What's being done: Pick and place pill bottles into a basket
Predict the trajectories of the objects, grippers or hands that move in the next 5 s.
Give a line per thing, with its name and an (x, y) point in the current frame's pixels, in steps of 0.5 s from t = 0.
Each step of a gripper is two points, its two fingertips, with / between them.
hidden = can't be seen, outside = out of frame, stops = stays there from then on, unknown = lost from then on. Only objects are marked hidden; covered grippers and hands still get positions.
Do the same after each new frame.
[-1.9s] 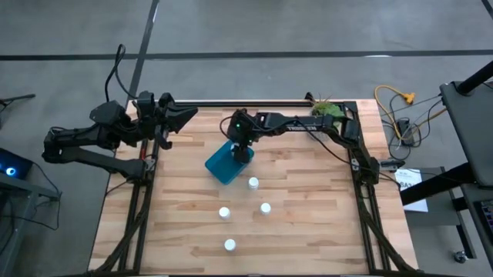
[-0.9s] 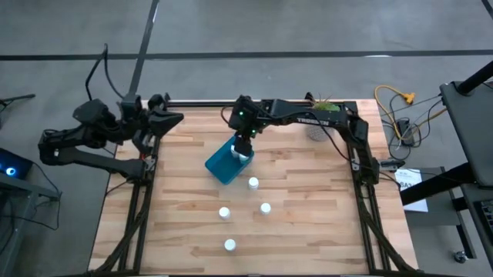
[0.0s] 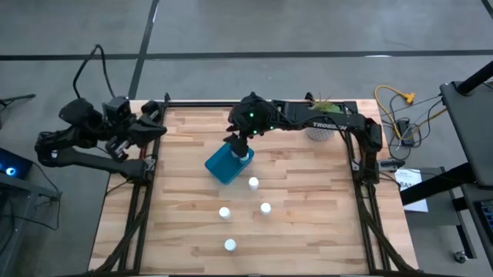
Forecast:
robot's left gripper: (172, 132)/(172, 132) (184, 158)/(184, 158) (195, 182)/(195, 182) (208, 186)/(208, 186) (215, 194)/(210, 204) (219, 203)/(213, 217) (221, 200)/(218, 213) (224, 201)/(222, 214) (228, 202)/(225, 215) (231, 204)/(229, 217) (234, 205)/(232, 218)
robot's right gripper: (224, 140)/(227, 132) (230, 142)/(231, 133) (244, 130)/(246, 121) (250, 128)/(253, 121) (251, 127)/(254, 120) (251, 128)/(254, 120) (256, 127)/(259, 120) (258, 125)/(261, 118) (271, 125)/(273, 117) (300, 110)/(304, 103) (303, 109)/(307, 102)

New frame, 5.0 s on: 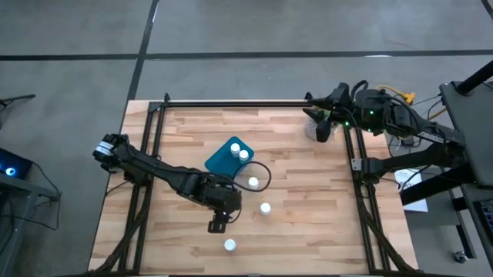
robot's left gripper: (234, 205)/(232, 218) (235, 207)/(233, 220) (232, 222)/(228, 236) (238, 238)/(233, 251) (235, 244)/(229, 257) (229, 242)/(223, 254) (232, 241)/(226, 253) (234, 240)/(228, 252) (234, 240)/(229, 252) stops

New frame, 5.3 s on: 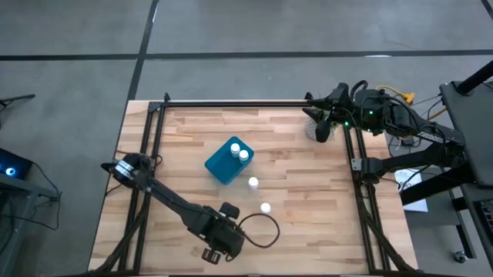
robot's left gripper: (231, 235)/(227, 243) (232, 214)/(230, 222) (234, 182)/(234, 190) (231, 161)/(231, 168) (231, 151)/(231, 158) (230, 149)/(231, 156) (229, 150)/(230, 157) (227, 147)/(229, 155) (228, 148)/(229, 156) (226, 148)/(227, 156) (221, 140)/(223, 149)

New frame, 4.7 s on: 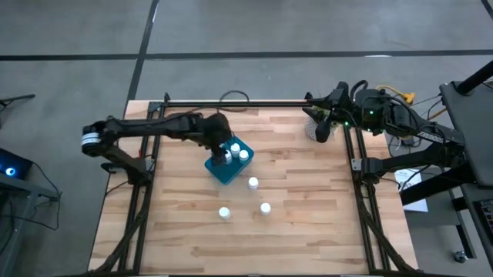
white pill bottle: (224, 213) (224, 213) (224, 213) (224, 213) (224, 213) (224, 213) (225, 214) (226, 216) (226, 219) (226, 222) (216, 232)
robot's left gripper: (225, 143)/(227, 152) (221, 145)/(222, 154) (223, 174)/(220, 185) (225, 193)/(221, 203) (226, 207)/(222, 217) (225, 206)/(223, 216) (225, 206)/(223, 216) (225, 211)/(223, 220) (225, 217)/(224, 223) (226, 220)/(226, 220) (219, 230)/(219, 230)
robot's right gripper: (303, 108)/(306, 102) (302, 107)/(305, 102) (298, 113)/(299, 108) (290, 125)/(291, 119) (286, 134)/(287, 128) stops

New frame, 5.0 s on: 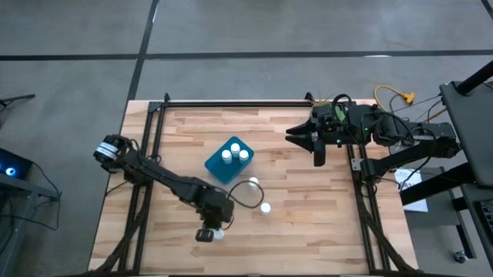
white pill bottle: (216, 232) (213, 232) (213, 232) (213, 232) (216, 230) (218, 227) (221, 225) (233, 224) (259, 222) (286, 219) (294, 209)
robot's left gripper: (219, 230)/(219, 230) (220, 226)/(220, 226) (212, 238)/(212, 238) (215, 243)/(212, 248) (218, 235)/(214, 243) (225, 221)/(223, 230) (224, 218)/(221, 227) (229, 221)/(227, 229) (219, 224)/(219, 224) (225, 226)/(225, 226) (231, 219)/(229, 227)
robot's right gripper: (286, 137)/(286, 132) (286, 137)/(286, 132) (286, 137)/(286, 132) (286, 137)/(286, 132) (286, 137)/(286, 132) (286, 137)/(286, 132) (286, 137)/(286, 132) (286, 137)/(286, 132) (286, 137)/(286, 133) (287, 145)/(288, 140) (298, 159)/(299, 153)

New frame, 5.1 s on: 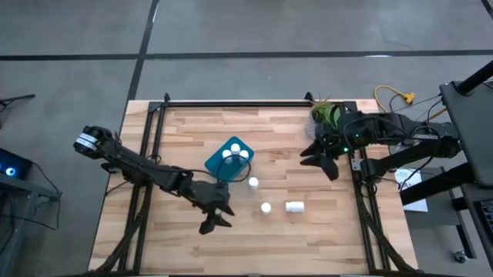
white pill bottle: (295, 207) (293, 192) (291, 180) (290, 169) (288, 157) (287, 154) (287, 152) (287, 153) (282, 149) (279, 148) (277, 148)
robot's left gripper: (234, 217)/(231, 226) (239, 202)/(236, 213) (239, 188)/(238, 199) (240, 185)/(239, 196) (240, 184)/(239, 195) (240, 183)/(239, 194) (240, 180)/(239, 192) (239, 173)/(238, 184) (233, 164)/(233, 175) (231, 160)/(231, 172) (237, 151)/(237, 164)
robot's right gripper: (300, 163)/(300, 156) (306, 181)/(304, 168) (299, 172)/(298, 159) (298, 170)/(296, 157) (291, 163)/(290, 152) (288, 157)/(287, 148) (287, 158)/(287, 149) (288, 156)/(288, 151) (283, 155)/(284, 150) (282, 148)/(283, 143) (274, 155)/(274, 149)

